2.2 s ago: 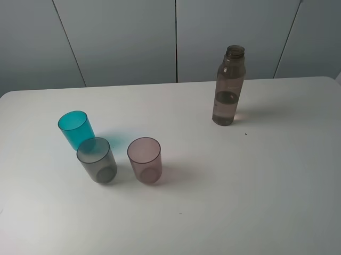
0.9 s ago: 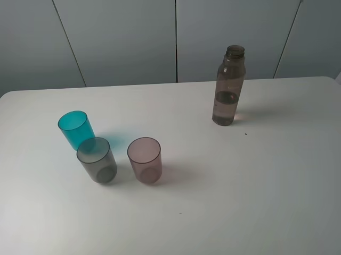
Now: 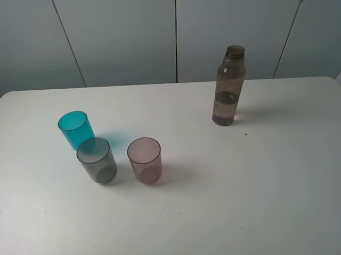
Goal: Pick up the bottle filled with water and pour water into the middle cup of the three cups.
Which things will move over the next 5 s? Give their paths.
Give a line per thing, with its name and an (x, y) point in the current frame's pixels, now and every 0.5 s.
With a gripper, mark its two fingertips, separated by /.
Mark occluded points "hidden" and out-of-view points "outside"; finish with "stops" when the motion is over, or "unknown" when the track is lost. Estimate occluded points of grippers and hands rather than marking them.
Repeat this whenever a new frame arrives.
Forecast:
black robot gripper: outside outside (245, 66)/(248, 63) (235, 89)/(235, 82) (225, 112)/(223, 101) (218, 116)/(215, 102) (212, 113)/(210, 99) (209, 111)/(207, 97) (207, 110)/(206, 95) (204, 108)/(205, 94) (201, 105)/(201, 90)

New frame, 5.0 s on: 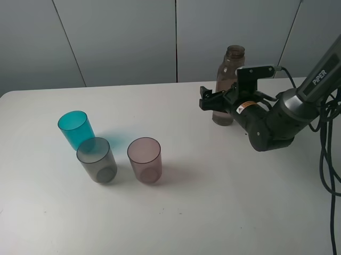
brown translucent bottle: (229, 87) (229, 87) (227, 86) (222, 86) (202, 78) (169, 62) (137, 68) (131, 78) (126, 88) (121, 96) (121, 96)
black robot gripper: (201, 105)/(201, 90) (202, 106)/(202, 92) (202, 107)/(205, 92) (200, 109)/(205, 92) (184, 106)/(185, 88) (155, 98)/(152, 76) (130, 108)/(125, 84) (128, 108)/(125, 85) (126, 109)/(125, 85) stops

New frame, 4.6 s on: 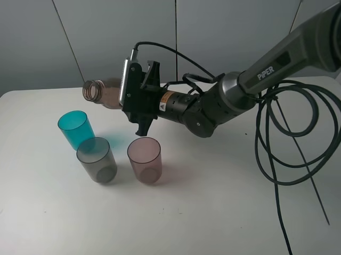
black robot gripper: (124, 109)/(125, 86) (125, 109)/(125, 86) (128, 109)/(128, 86) (131, 107)/(131, 85) (133, 105)/(133, 83) (134, 104)/(134, 82) (135, 103)/(135, 81) (135, 102)/(135, 81) (133, 102)/(133, 82) (131, 102)/(131, 82) (130, 101)/(131, 81)

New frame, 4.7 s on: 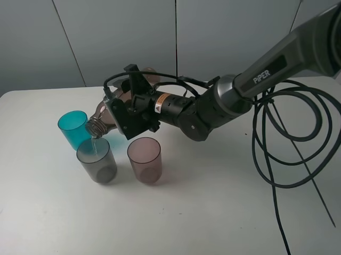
brown translucent bottle: (121, 103) (122, 102) (123, 101) (123, 100) (124, 99) (124, 97) (122, 97) (119, 98) (112, 87) (125, 37) (181, 36)
black robot gripper: (130, 102)/(131, 82) (129, 100)/(131, 81) (128, 99)/(131, 80) (128, 97)/(131, 79) (128, 96)/(131, 79) (128, 94)/(131, 77) (125, 93)/(128, 76) (123, 94)/(126, 77) (120, 92)/(122, 71) (126, 83)/(116, 55) (166, 73)/(162, 50)

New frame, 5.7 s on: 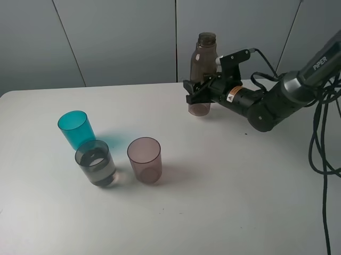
brown translucent bottle: (202, 74) (202, 83) stops
black robot gripper: (188, 100)/(185, 83) (188, 108)/(183, 92) (190, 111)/(182, 96) (205, 112)/(196, 100) (249, 71)/(239, 58) (321, 19)/(323, 12) outside outside outside outside outside

